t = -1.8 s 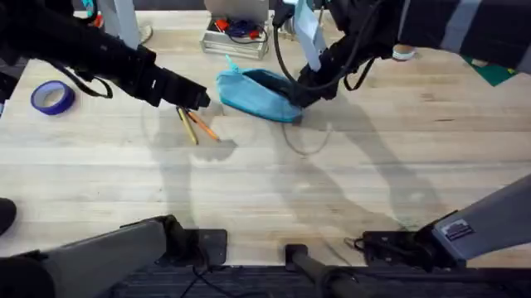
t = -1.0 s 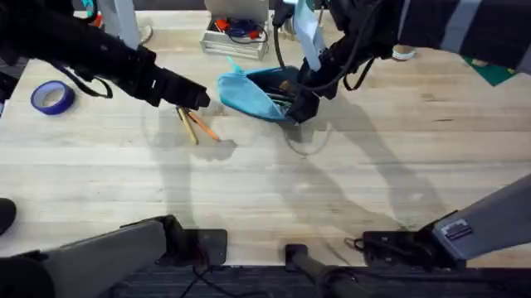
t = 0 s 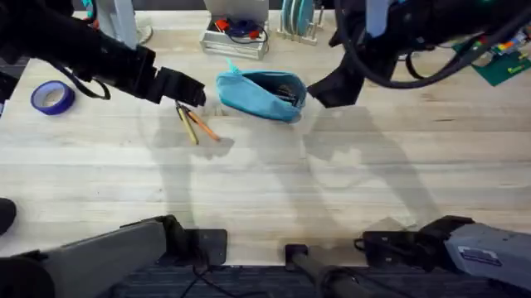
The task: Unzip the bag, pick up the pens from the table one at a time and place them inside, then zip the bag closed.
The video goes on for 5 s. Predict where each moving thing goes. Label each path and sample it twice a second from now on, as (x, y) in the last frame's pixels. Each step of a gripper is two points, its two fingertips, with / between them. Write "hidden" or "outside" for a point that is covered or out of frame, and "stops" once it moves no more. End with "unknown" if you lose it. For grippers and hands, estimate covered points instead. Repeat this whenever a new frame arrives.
robot's left gripper: (168, 89)/(201, 99) (150, 102)/(190, 97) (141, 108)/(183, 97) (141, 113)/(181, 91) (159, 136)/(194, 114) (161, 129)/(194, 110) (166, 139)/(199, 124) (167, 136)/(200, 122) (167, 136)/(199, 123) (168, 135)/(193, 124) (180, 126)/(181, 126)
robot's right gripper: (309, 85)/(330, 43) (337, 79)/(377, 49) (340, 84)/(380, 55) stops

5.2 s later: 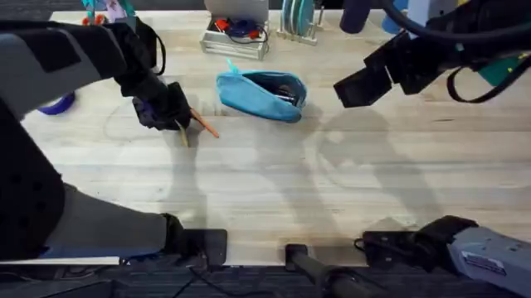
yellow pen: (180, 124) (167, 112) (150, 91) (168, 74) (199, 55) (209, 18) (233, 13) (253, 20) (260, 33) (268, 46) (268, 53)
robot's left gripper: (181, 126)/(181, 126) (174, 124)/(174, 124) (149, 85)/(149, 85) (165, 75)/(165, 75) (197, 66)/(197, 66) (206, 18)/(206, 18) (237, 10)/(237, 11) (251, 27)/(251, 27) (257, 41)/(257, 41) (265, 50)/(265, 50) (263, 61)/(263, 61)

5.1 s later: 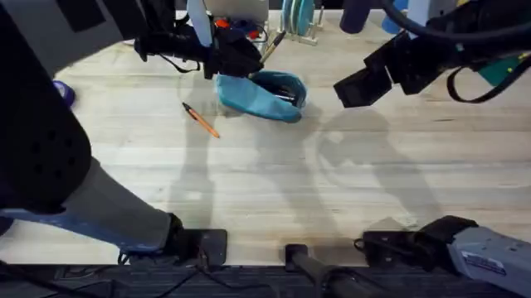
yellow pen: (267, 54) (267, 71) (267, 89) stops
robot's left gripper: (263, 61)/(263, 61) (263, 70)/(263, 70) (259, 57)/(266, 84) (258, 52)/(266, 79) (228, 18)/(251, 36) (179, 33)/(217, 34) (154, 57)/(199, 50) (153, 69)/(199, 57) (173, 108)/(211, 90) (187, 137)/(218, 117) (183, 147)/(209, 122)

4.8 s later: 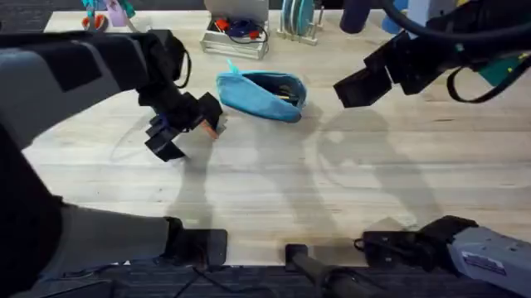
orange pen: (200, 121) (200, 121) (200, 121) (200, 121) (199, 121) (196, 124) (195, 125) (184, 104) (192, 84) (200, 63) (209, 44)
robot's left gripper: (183, 152)/(210, 128) (184, 139)/(210, 116) (182, 132)/(209, 110) (183, 133)/(208, 113) (184, 133)/(207, 118) (198, 125)/(198, 125) (197, 127)/(197, 127) (186, 106)/(186, 106) (173, 67)/(173, 67) (181, 55)/(181, 55) (212, 44)/(212, 44)

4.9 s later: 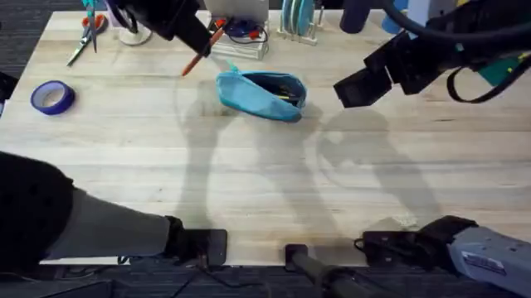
orange pen: (207, 47) (220, 33) (233, 19) (249, 17) (268, 32) (282, 50) (277, 69) (276, 72) (275, 77) (274, 83) (273, 87)
robot's left gripper: (207, 48)/(207, 48) (226, 33)/(226, 33) (242, 6)/(242, 6) (262, 11)/(262, 11) (272, 33)/(272, 33) (277, 51)/(277, 51) (272, 68)/(272, 68) (272, 77)/(272, 77) (272, 81)/(272, 81) (271, 86)/(271, 86) (269, 86)/(269, 87)

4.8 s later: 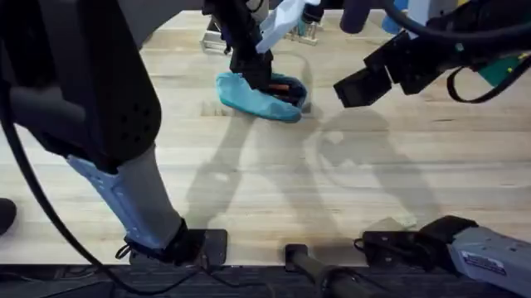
robot's left gripper: (269, 86)/(269, 86) (271, 73)/(267, 99) (271, 70)/(267, 101) (275, 55)/(270, 90) (261, 35)/(264, 74) (226, 25)/(230, 63) (203, 34)/(209, 70) (168, 29)/(182, 61) (159, 36)/(178, 57) stops

